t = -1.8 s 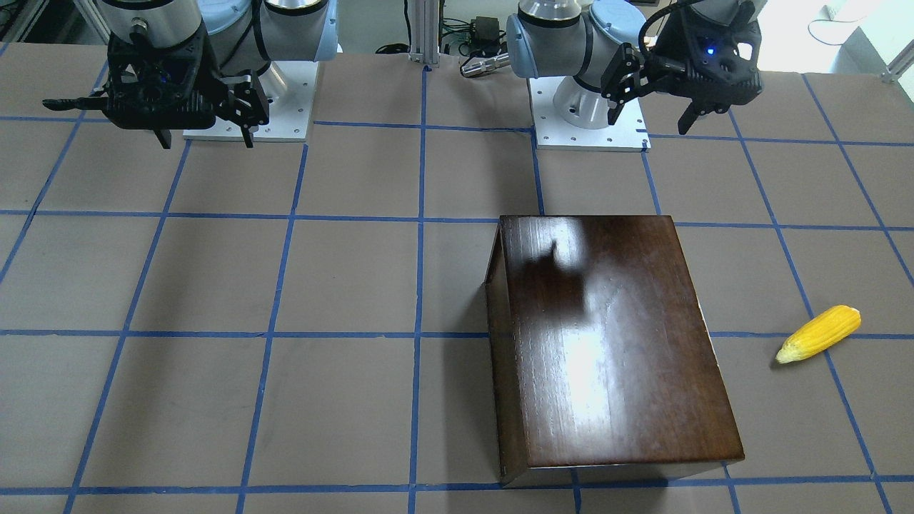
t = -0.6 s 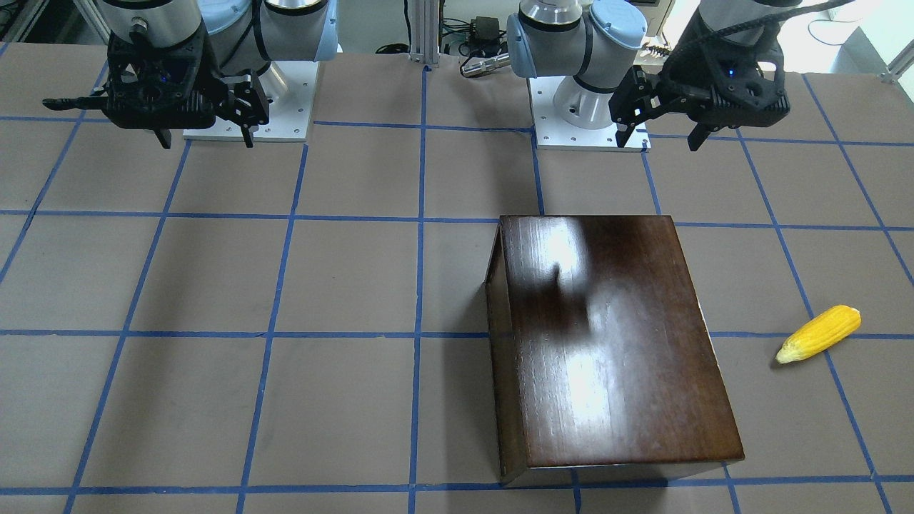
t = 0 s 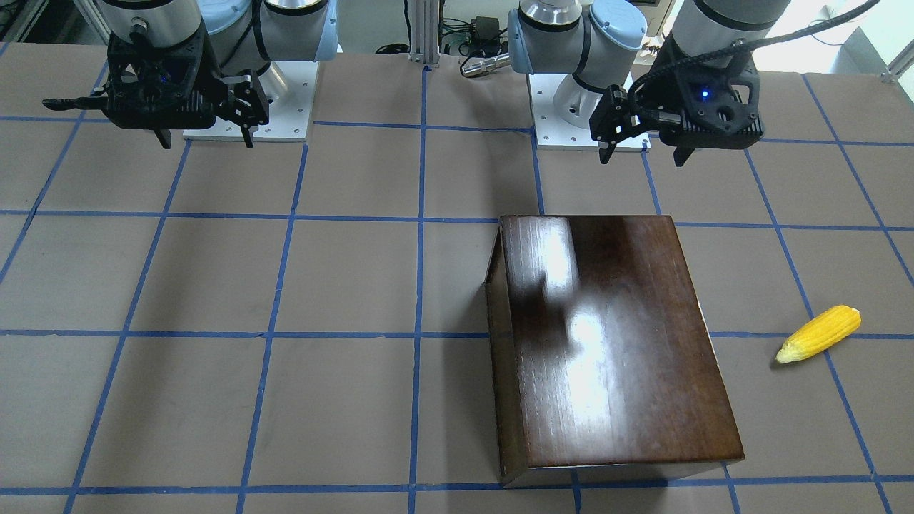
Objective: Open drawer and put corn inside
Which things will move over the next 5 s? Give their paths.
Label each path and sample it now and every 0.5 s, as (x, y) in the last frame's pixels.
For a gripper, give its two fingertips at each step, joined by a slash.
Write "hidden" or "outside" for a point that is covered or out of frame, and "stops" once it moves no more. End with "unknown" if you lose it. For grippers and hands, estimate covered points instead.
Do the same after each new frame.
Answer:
robot's left gripper: (673, 162)/(605, 159) (719, 170)/(651, 165) (807, 198)/(744, 201) (842, 263)/(780, 258) (815, 298)/(762, 291) (771, 310)/(734, 304) (746, 318)/(711, 312) (735, 326)/(700, 320) (729, 329)/(695, 324) (724, 334)/(689, 329) (725, 338)/(690, 332)

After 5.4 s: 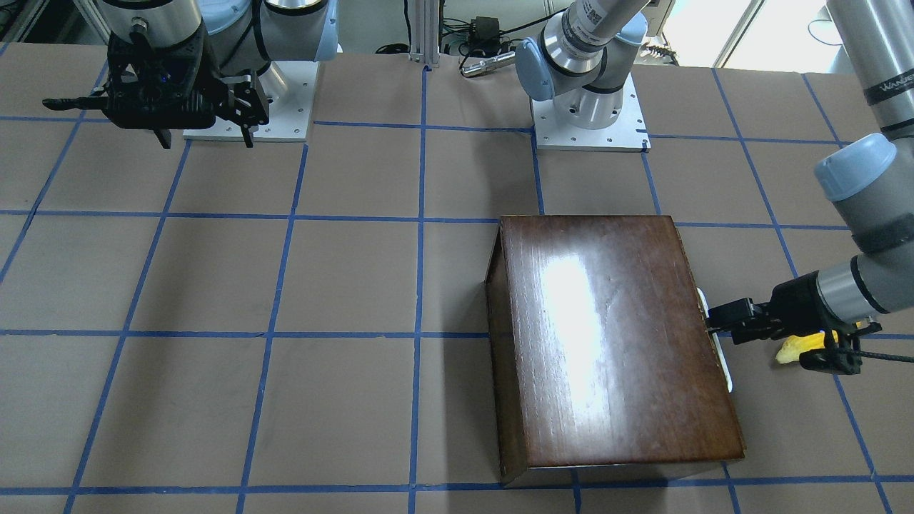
wooden drawer with pale interior: (621, 341) (638, 341) (653, 341) (664, 341) (676, 340) (687, 340) (696, 340) (705, 340) stops
robot's left gripper: (729, 338)/(693, 332) (742, 336)/(707, 330) (757, 332)/(723, 327) (770, 329)/(737, 325) (777, 327)/(745, 323) (787, 324)/(756, 320) (800, 321)/(769, 317) (809, 319)/(777, 315) (851, 309)/(812, 306) (883, 307)/(834, 300) (880, 322)/(829, 313)

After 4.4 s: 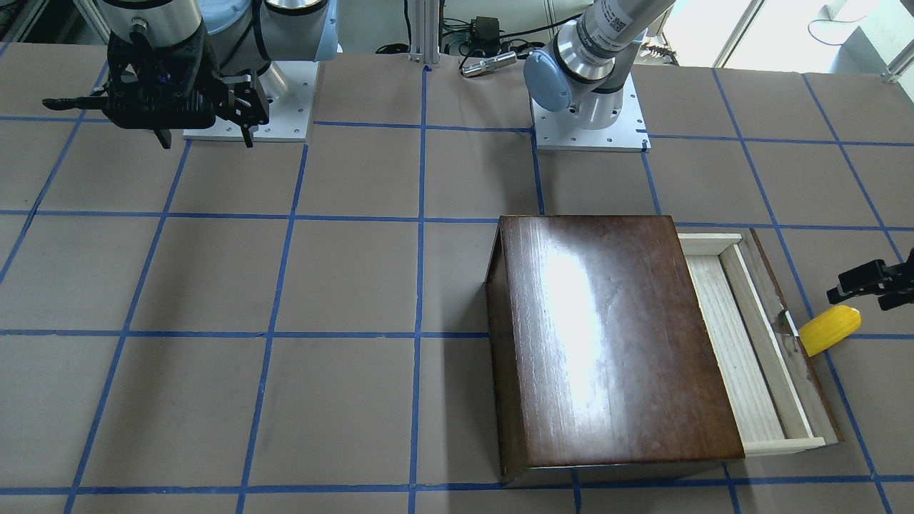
yellow corn cob: (820, 334) (820, 334) (820, 334) (821, 333) (822, 333) (822, 332) (822, 331) (821, 330) (826, 328) (831, 326) (836, 324)
robot's left gripper: (878, 306)/(830, 300) (885, 320)/(833, 311) (864, 329)/(815, 321) (856, 332)/(808, 325) (854, 335)/(806, 328) (846, 340)/(800, 333) (840, 340)/(794, 334) (841, 341)/(796, 335) (834, 342)/(800, 337) (818, 340)/(816, 339) (818, 339)/(816, 339)

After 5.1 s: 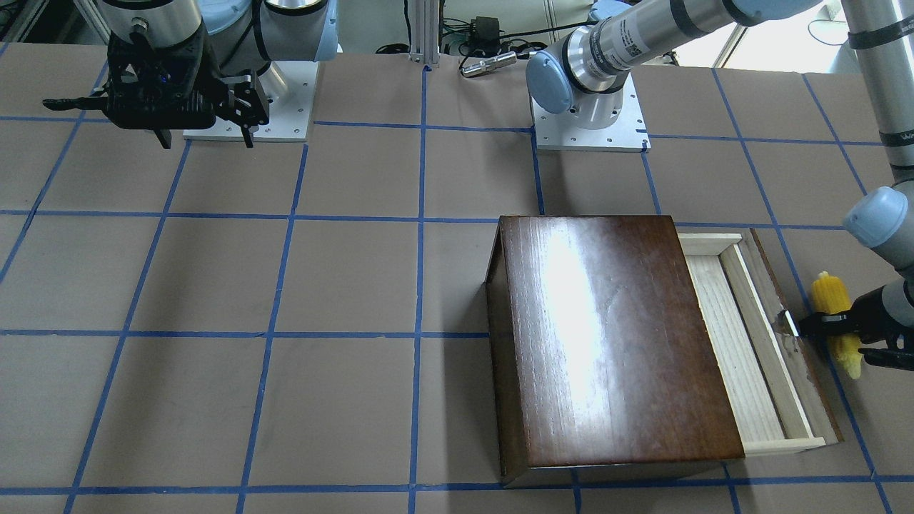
yellow corn cob: (837, 324) (837, 311) (837, 299) (837, 286) (809, 306) (781, 327) (753, 349) stops
robot's left gripper: (819, 339)/(817, 339) (832, 328)/(830, 327) (857, 301)/(855, 300) (808, 306)/(806, 306) (762, 315)/(760, 315) (756, 321)/(741, 321) (779, 318)/(727, 320) (786, 303)/(730, 305) (794, 236)/(731, 235) (738, 203)/(670, 202) (647, 199)/(577, 195)

